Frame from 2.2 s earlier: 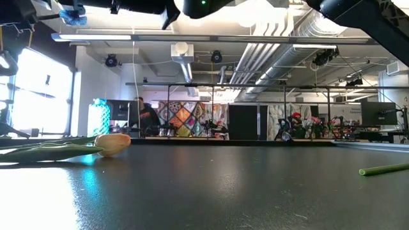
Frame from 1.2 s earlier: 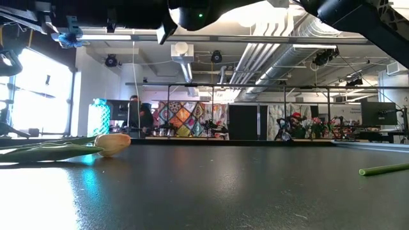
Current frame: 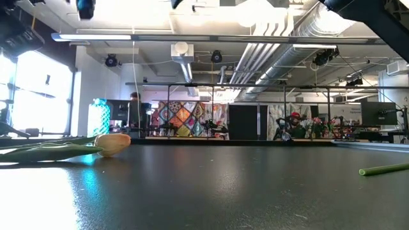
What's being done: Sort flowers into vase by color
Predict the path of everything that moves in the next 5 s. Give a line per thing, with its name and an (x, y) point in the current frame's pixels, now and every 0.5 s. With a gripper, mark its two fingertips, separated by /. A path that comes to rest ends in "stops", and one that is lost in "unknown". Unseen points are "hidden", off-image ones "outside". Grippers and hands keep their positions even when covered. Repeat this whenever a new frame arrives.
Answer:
left gripper: (10, 61)/(14, 61) (43, 61)/(46, 59) (57, 74)/(61, 72) (62, 92)/(67, 89) (77, 103)/(88, 99) (82, 119)/(90, 116) (87, 135)/(93, 133) (99, 135)/(104, 133) (121, 110)/(125, 107) (96, 135)/(104, 135) (91, 145)/(97, 144)

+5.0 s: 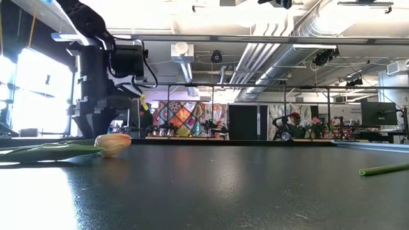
peach tulip with green stem: (72, 143) (86, 128) (126, 80) (119, 46) (111, 46) (112, 50) (112, 61) (109, 75) (104, 75) (109, 84) (109, 84)
left gripper: (91, 145)/(97, 144) (113, 119)/(118, 117) (145, 56)/(149, 54) (123, 22)/(127, 20) (117, 20)/(121, 19) (119, 23)/(122, 22) (119, 34)/(123, 32) (116, 49)/(121, 47) (106, 46)/(116, 45) (105, 55)/(118, 51) (109, 39)/(118, 28)

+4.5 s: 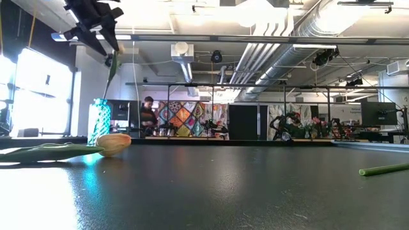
peach tulip with green stem: (63, 151) (63, 151) (63, 151) (63, 151) (63, 151) (63, 151) (65, 151) (94, 116) (135, 76) (174, 32) (135, 25)
left gripper: (105, 55)/(118, 51) (109, 39)/(118, 28) (114, 49)/(122, 33) (109, 88)/(120, 76) (102, 124)/(115, 116) (90, 148)/(102, 143) (91, 157)/(97, 155) (116, 114)/(121, 112) (151, 65)/(155, 63) (178, 18)/(180, 14) (133, 7)/(136, 4)

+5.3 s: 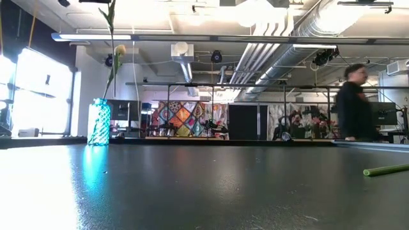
peach tulip with green stem: (112, 31) (109, 47) (107, 63) (106, 75) (106, 79) stops
peach tulip with green stem: (394, 169) (394, 169) (394, 169) (394, 169) (394, 169) (394, 169) (394, 169) (394, 169) (394, 169) (380, 159) (366, 148)
left gripper: (107, 2)/(112, 0) (106, 18)/(112, 17) (104, 35)/(112, 33) (97, 37)/(108, 33) (101, 23)/(111, 16) (118, 15)/(125, 8) (130, 13)/(135, 4) (132, 10)/(135, 1) (132, 10)/(133, 8) stops
right gripper: outside outside (270, 8)/(273, 8) (262, 32)/(267, 34) (253, 69)/(265, 74) (253, 82)/(271, 89) (284, 78)/(308, 82) (355, 103)/(392, 102) outside outside (359, 144)/(365, 144)

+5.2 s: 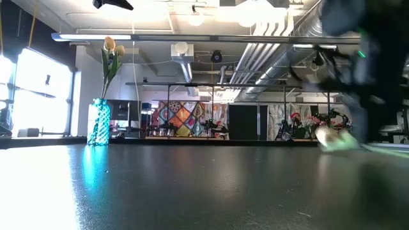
peach tulip with green stem: (360, 144) (278, 78) (219, 26) (215, 15) (217, 17) hidden (111, 24) (97, 41) (97, 46) (101, 59) (103, 75)
left gripper: (132, 10)/(133, 8) outside outside outside outside outside (111, 15)/(116, 13) (98, 27)/(102, 26) (96, 30)/(101, 28) (98, 44)/(104, 42) (89, 50)/(101, 46)
right gripper: (359, 144)/(365, 144) (268, 69)/(273, 71) (211, 7)/(214, 9) outside outside outside (238, 6)/(243, 11) (239, 8)/(244, 13) (239, 9)/(244, 14) (241, 13)/(246, 18) (250, 18)/(254, 23)

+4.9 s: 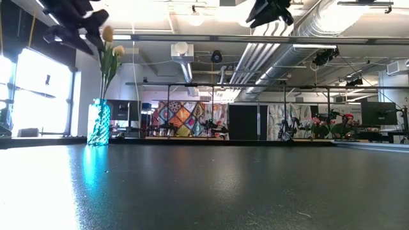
left gripper: (93, 54)/(104, 50) (77, 34)/(89, 29) outside outside outside (150, 1)/(152, 0) (136, 21)/(137, 18) (130, 41)/(131, 38) (121, 47)/(122, 44) (111, 50)/(113, 47) (105, 52)/(106, 49)
right gripper: (246, 22)/(251, 27) (264, 2)/(267, 4) outside (290, 34)/(292, 38) (302, 4)/(304, 6) (297, 1)/(299, 4) (298, 0)/(300, 1) (300, 9)/(302, 12) (308, 18)/(310, 22) (318, 27)/(319, 30) (321, 32)/(322, 36)

